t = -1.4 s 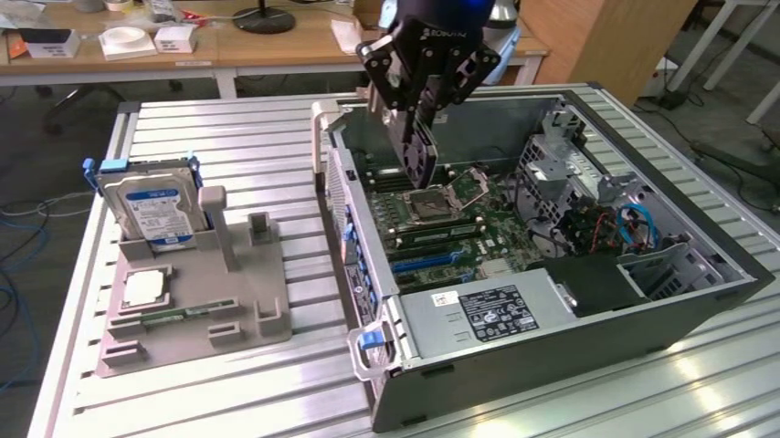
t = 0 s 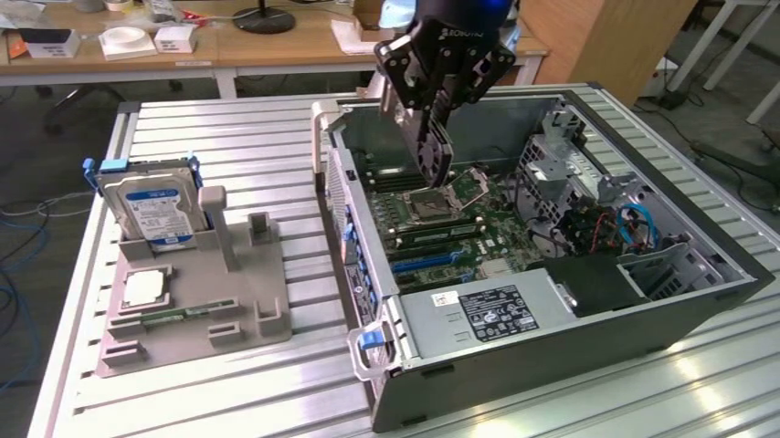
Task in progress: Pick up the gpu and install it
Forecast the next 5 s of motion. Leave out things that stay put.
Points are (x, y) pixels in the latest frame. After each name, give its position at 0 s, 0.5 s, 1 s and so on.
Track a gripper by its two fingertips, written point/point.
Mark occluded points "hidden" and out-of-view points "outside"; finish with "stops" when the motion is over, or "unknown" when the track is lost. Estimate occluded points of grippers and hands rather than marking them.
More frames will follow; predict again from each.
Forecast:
graphics card: (423, 134) (428, 133) (432, 132) (437, 131) (442, 131) (447, 129) (452, 129) (457, 129) (462, 128) (466, 128) (469, 127)
gripper: (431, 138)/(417, 139) (436, 137)/(422, 139) (441, 137)/(427, 138) (446, 136)/(432, 138) (451, 136)/(437, 137) (455, 136)/(441, 137) (460, 135)/(446, 137) (465, 135)/(451, 136) (470, 134)/(456, 136) (475, 134)/(461, 135) (478, 133)/(465, 135)

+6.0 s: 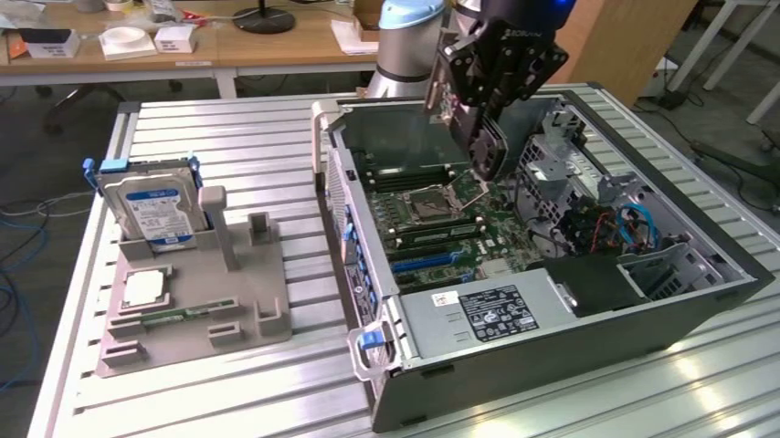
graphics card: (475, 127) (478, 126) (481, 126) (484, 125) (487, 125) stops
gripper: (481, 133)/(468, 134) (485, 133)/(472, 134) (488, 132)/(475, 134) (492, 132)/(479, 134) (495, 132)/(482, 134) stops

